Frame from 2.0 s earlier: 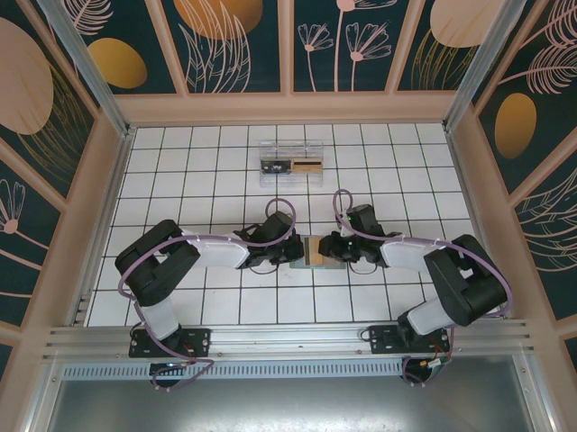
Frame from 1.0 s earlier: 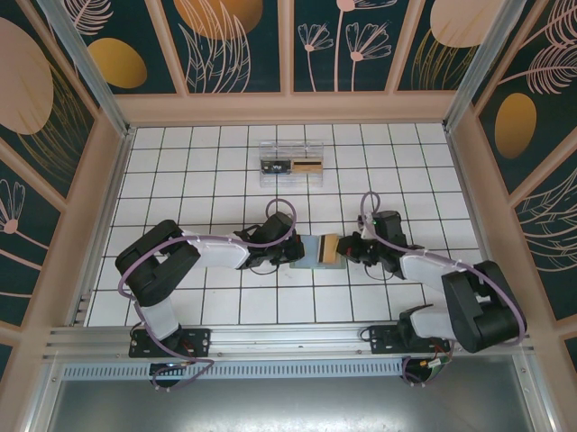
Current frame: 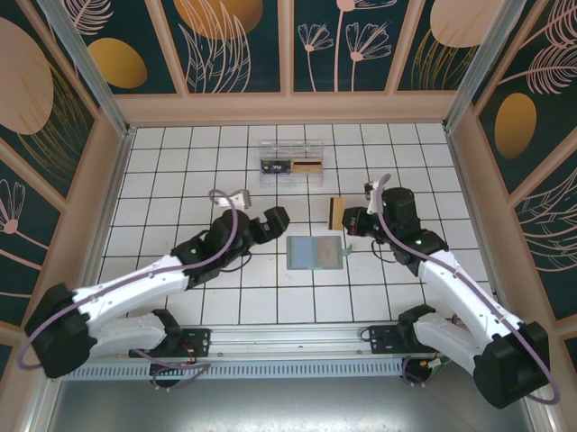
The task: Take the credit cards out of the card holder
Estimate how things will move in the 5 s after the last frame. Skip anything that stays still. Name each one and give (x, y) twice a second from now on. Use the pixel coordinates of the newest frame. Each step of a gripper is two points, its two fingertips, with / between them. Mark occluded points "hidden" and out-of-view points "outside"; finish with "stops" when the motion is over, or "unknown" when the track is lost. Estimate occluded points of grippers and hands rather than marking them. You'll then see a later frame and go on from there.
gold card with black stripe: (339, 214) (309, 176) hidden hidden (306, 166) hidden hidden hidden hidden hidden (307, 166)
robot's left gripper: (260, 221)/(285, 212) (209, 229)/(231, 218) (202, 235)/(224, 225) (201, 239)/(223, 229) (200, 239)/(223, 229) (200, 240)/(223, 230) (200, 240)/(224, 230) (200, 240)/(224, 230) (201, 241)/(225, 231) stops
robot's right gripper: (343, 214)/(343, 214) (313, 177)/(314, 177) (303, 185)/(303, 184) (303, 172)/(303, 172) (307, 172)/(307, 172) (308, 169)/(308, 168) (308, 168)/(308, 168) (309, 169)/(309, 165) (308, 167)/(309, 156) (307, 160)/(309, 148) (308, 160)/(313, 145)

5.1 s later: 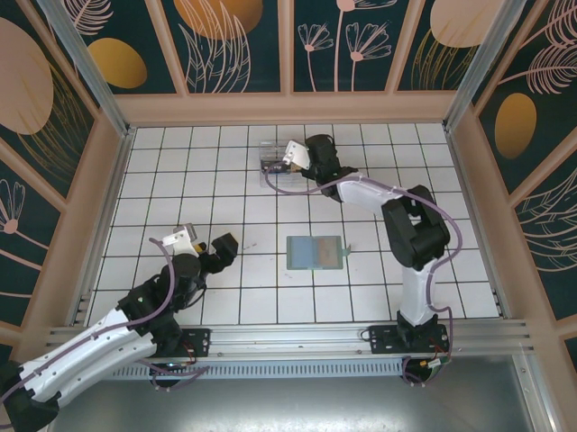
robot's left gripper: (206, 244)/(231, 235) (216, 239)/(244, 233) (248, 243)/(275, 242) (267, 255)/(291, 252) (274, 255)/(294, 252) (274, 256)/(294, 253) (280, 255)/(291, 254) (290, 250)/(291, 250) (287, 255)/(287, 255) stops
robot's right gripper: (311, 160)/(318, 144) (336, 139)/(371, 129) (348, 173)/(377, 179) (317, 245)/(344, 250) (316, 255)/(338, 259) (317, 256)/(340, 260) (315, 254)/(338, 259) (315, 252)/(337, 257) (313, 252)/(336, 257) (307, 251)/(328, 256) (294, 246)/(314, 252)

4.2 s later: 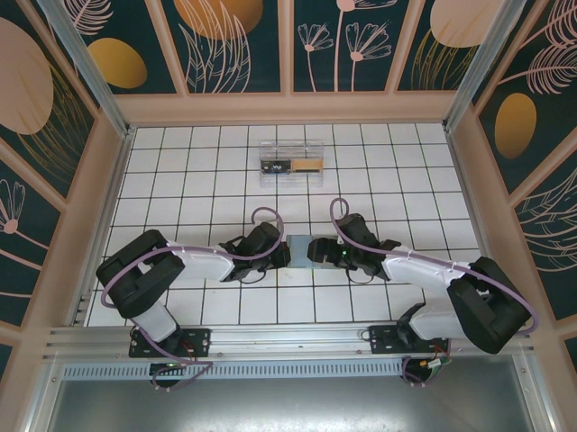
robot's left gripper: (288, 255)/(288, 255) (289, 255)/(289, 255) (282, 253)/(282, 253) (279, 241)/(289, 240) (300, 244)/(310, 241) (308, 249)/(316, 247) (311, 251)/(318, 249) (312, 252)/(318, 250) (311, 251)/(318, 249) (310, 251)/(316, 249) (312, 251)/(313, 251)
robot's right gripper: (311, 252)/(334, 256) (304, 250)/(325, 255) (290, 244)/(309, 250) (308, 234)/(322, 238) (334, 245)/(334, 245) (337, 252)/(337, 252) stops

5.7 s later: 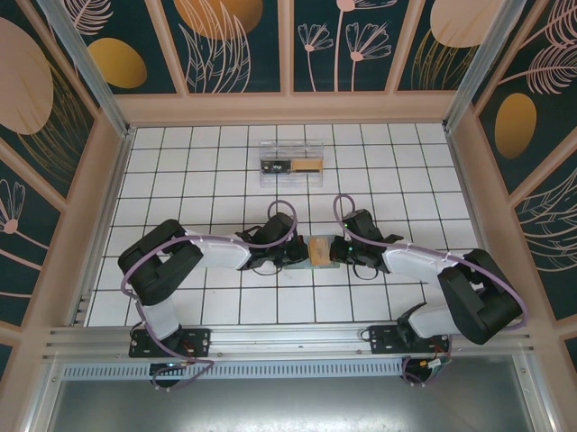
gold card with lettering: (319, 251) (320, 251) (320, 251) (320, 251) (320, 251) (320, 251) (318, 251) (312, 251) (305, 250) (296, 246) (293, 214)
robot's left gripper: (306, 253)/(307, 253) (306, 253)/(313, 251) (307, 254)/(314, 252) (310, 252)/(317, 250) (308, 253)/(315, 251) (311, 253)/(314, 252) (309, 253)/(310, 253) (303, 252)/(304, 252) (296, 252)/(297, 252) (292, 247)/(293, 247) (288, 221)/(289, 221)
robot's right gripper: (333, 252)/(334, 252) (333, 252)/(333, 252) (333, 252)/(333, 252) (333, 252)/(333, 252) (333, 252)/(333, 252) (332, 252)/(333, 252) (333, 252)/(333, 252) (333, 252)/(333, 252) (333, 252)/(333, 252) (332, 252)/(333, 252) (330, 228)/(344, 230)

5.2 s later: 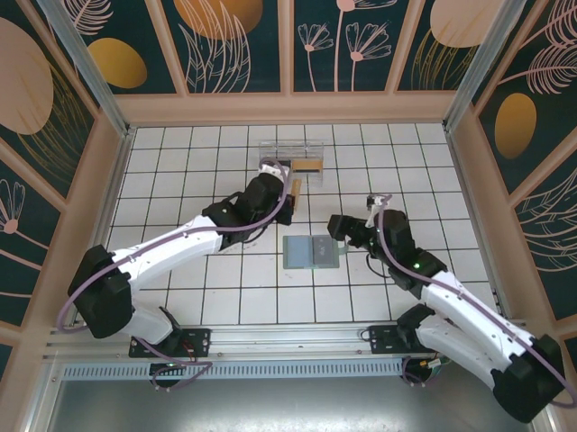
gold card with lettering: (293, 193) hidden hidden hidden hidden hidden hidden hidden (307, 165) stops
robot's left gripper: (289, 199)/(289, 199) (301, 172)/(301, 172) (300, 170)/(300, 171) (307, 166)/(307, 166) (304, 170)/(304, 170) (302, 169)/(302, 170) (298, 154)/(299, 159) (297, 146)/(301, 158) (262, 131)/(293, 147) (238, 204)/(268, 202) (262, 248)/(278, 241)
robot's right gripper: (333, 218)/(357, 222) (348, 217)/(375, 222) (353, 217)/(379, 222) (354, 219)/(381, 225) (354, 219)/(381, 225) (354, 220)/(381, 226) (353, 223)/(380, 230) (352, 224)/(379, 230) (340, 234)/(367, 239) (322, 250)/(348, 253) (309, 253)/(336, 255)

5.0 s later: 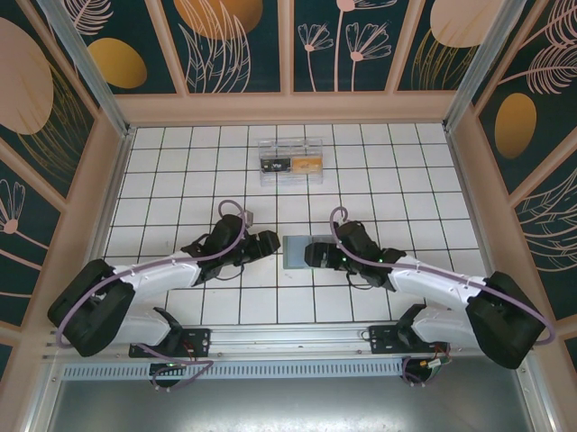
robot's left gripper: (262, 248)/(278, 241) (278, 254)/(284, 251) (281, 259)/(285, 257) (282, 259)/(286, 257) (283, 259)/(287, 257) (278, 259)/(284, 257) (277, 247)/(288, 243) (299, 244)/(304, 242) (304, 248)/(309, 246) (308, 250)/(312, 248) (307, 251)/(312, 249)
robot's right gripper: (309, 253)/(336, 255) (304, 252)/(332, 253) (305, 251)/(334, 252) (305, 253)/(333, 254) (301, 254)/(329, 255) (298, 250)/(326, 251) (314, 246)/(328, 246) (331, 247)/(332, 247) (334, 251)/(334, 251) stops

